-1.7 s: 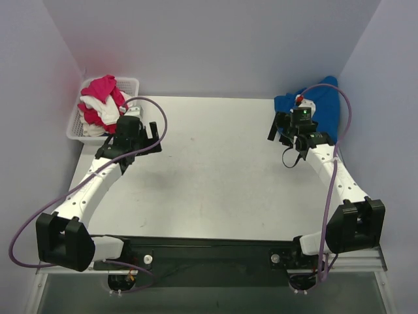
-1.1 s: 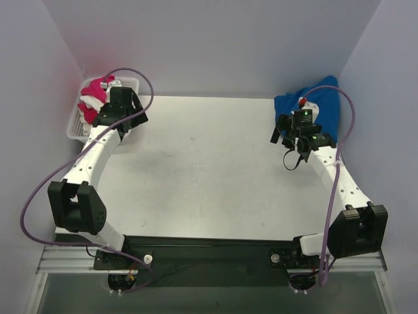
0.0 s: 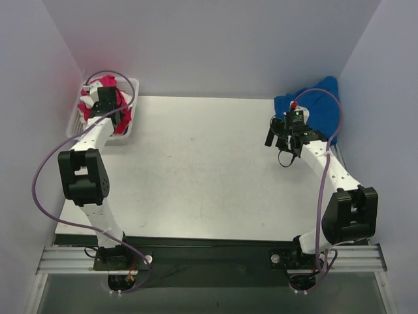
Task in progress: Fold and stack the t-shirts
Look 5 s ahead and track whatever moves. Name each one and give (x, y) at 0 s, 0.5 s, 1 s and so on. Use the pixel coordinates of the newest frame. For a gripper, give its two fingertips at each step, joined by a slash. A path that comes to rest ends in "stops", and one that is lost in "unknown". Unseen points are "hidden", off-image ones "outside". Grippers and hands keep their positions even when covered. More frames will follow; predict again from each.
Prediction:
white t-shirt with red print: (103, 110) (105, 105) (102, 93) (98, 80) (99, 78) (128, 80) (157, 83) (192, 115) (214, 162) (205, 166) (199, 166)
crimson t-shirt: (105, 105) (110, 111) (113, 109) (116, 102) (123, 111) (121, 111) (120, 110) (118, 110) stops
robot's left gripper: (113, 117)/(113, 117) (96, 91)/(96, 91) (82, 41)/(82, 41) outside outside outside outside (208, 43)/(208, 43) (188, 119)/(188, 119) (166, 150)/(176, 143) (152, 138)/(168, 129)
robot's right gripper: (270, 143)/(292, 149) (267, 143)/(290, 149) (264, 137)/(286, 143) (261, 138)/(283, 144) (257, 142)/(278, 147) (255, 142)/(276, 148) (256, 147)/(277, 153) (282, 135)/(304, 146) (263, 144)/(284, 153) (240, 159)/(260, 163) (234, 155)/(254, 159)

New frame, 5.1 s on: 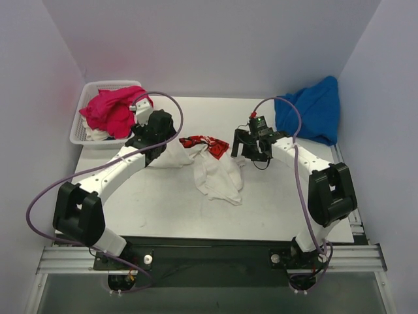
crimson t-shirt: (116, 111) (116, 111) (116, 111) (116, 111) (116, 109) (111, 107) (108, 109) stops
robot's left gripper: (151, 136)/(167, 128) (158, 129)/(171, 123) (154, 125)/(164, 120) (157, 130)/(160, 129) (156, 114)/(156, 114) (92, 59)/(92, 59) (88, 109)/(95, 102) (103, 106)/(116, 94) (147, 139)/(161, 131) (163, 153)/(176, 148) (165, 147)/(174, 143)
robot's right gripper: (232, 156)/(252, 159) (220, 158)/(240, 160) (219, 160)/(239, 161) (221, 160)/(240, 162) (222, 160)/(241, 162) (222, 160)/(240, 162) (221, 161)/(240, 164) (227, 155)/(249, 154) (231, 157)/(248, 155) (226, 173)/(244, 172) (225, 177)/(242, 177)

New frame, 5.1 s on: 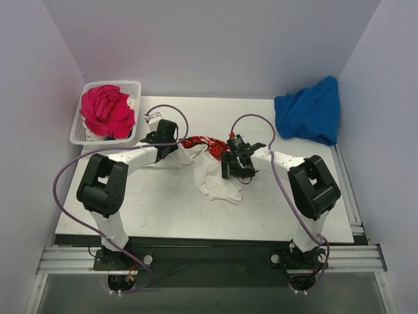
white t-shirt with red print: (197, 166) (199, 165) (213, 162) (222, 150) (214, 134) (212, 150) (214, 147) (210, 144) stops
robot's left gripper: (163, 148)/(171, 145) (161, 152)/(167, 149) (156, 150)/(156, 150) (127, 119)/(127, 119) (112, 110)/(112, 110) (114, 134)/(114, 134) (130, 137)/(130, 137) (132, 129)/(132, 129) stops
robot's right gripper: (225, 177)/(242, 177) (226, 177)/(242, 177) (240, 177)/(242, 177) (281, 147)/(284, 148) (290, 127)/(293, 128) (284, 136)/(287, 138) (263, 125)/(268, 128) (267, 129)/(286, 136) (257, 165)/(268, 168) (258, 168)/(269, 172) (260, 172)/(268, 175)

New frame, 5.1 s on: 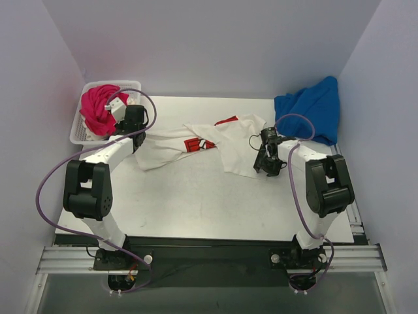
white t-shirt with red print: (210, 145) (211, 148) (212, 148) (213, 148) (218, 144) (231, 151) (229, 152) (209, 141) (211, 150) (227, 155) (227, 160)
robot's left gripper: (133, 129)/(133, 129) (133, 129)/(133, 129) (133, 130)/(133, 130) (131, 129)/(131, 129) (126, 116)/(126, 116) (113, 122)/(113, 122) (102, 152)/(102, 152) (64, 126)/(64, 126) (45, 130)/(45, 130) (119, 132)/(119, 132) (130, 146)/(130, 146)
robot's right gripper: (258, 172)/(269, 175) (258, 178)/(269, 182) (260, 180)/(261, 181) (264, 171)/(266, 172) (299, 115)/(302, 116) (335, 89)/(338, 90) (332, 84)/(334, 86) (346, 78)/(348, 79) (364, 75)/(367, 77) (309, 58)/(311, 58) (267, 83)/(268, 84)

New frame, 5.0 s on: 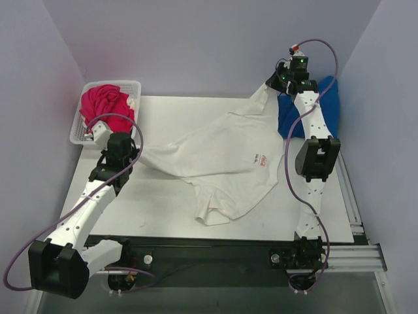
white t-shirt with red print: (227, 160) (227, 161) (224, 160) (223, 159) (222, 156) (221, 152) (220, 147) stops
robot's left gripper: (130, 146)/(130, 146) (136, 141)/(136, 141) (134, 121)/(134, 121) (132, 121)/(132, 121) (129, 120)/(129, 120) (126, 120)/(126, 120) (129, 130)/(129, 130) (135, 139)/(135, 139) (136, 145)/(136, 145) stops
robot's right gripper: (267, 83)/(268, 84) (264, 91)/(281, 100) (234, 160)/(251, 162) (234, 189)/(251, 191) (239, 200)/(252, 201) (258, 189)/(260, 190) (267, 131)/(269, 131) (257, 132)/(272, 136) (266, 163)/(279, 166) (263, 169)/(272, 171) (263, 173)/(266, 174)

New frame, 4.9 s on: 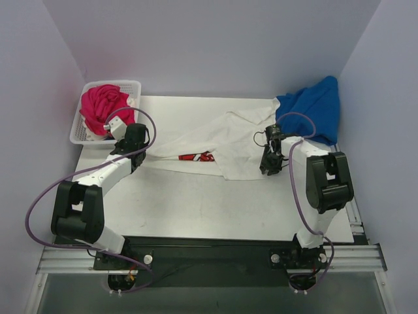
white t-shirt with red print: (221, 147) (226, 151) (230, 153) (235, 155) (240, 157) (240, 157) (240, 157) (240, 157) (236, 155) (221, 144) (216, 129)
robot's left gripper: (136, 146)/(136, 146) (136, 146)/(136, 146) (150, 161)/(150, 161) (149, 163)/(149, 163) (146, 170)/(152, 165) (150, 169)/(156, 165) (151, 172)/(157, 168) (155, 171)/(155, 171) (148, 153)/(148, 153) (132, 120)/(132, 120) (104, 92)/(104, 92)
robot's right gripper: (263, 173)/(268, 174) (267, 180)/(269, 180) (300, 175)/(302, 176) (311, 170)/(312, 172) (313, 171)/(314, 172) (313, 171)/(314, 173) (313, 171)/(314, 173) (312, 172)/(313, 173) (312, 166)/(313, 167) (319, 130)/(321, 132) (347, 86)/(349, 87)

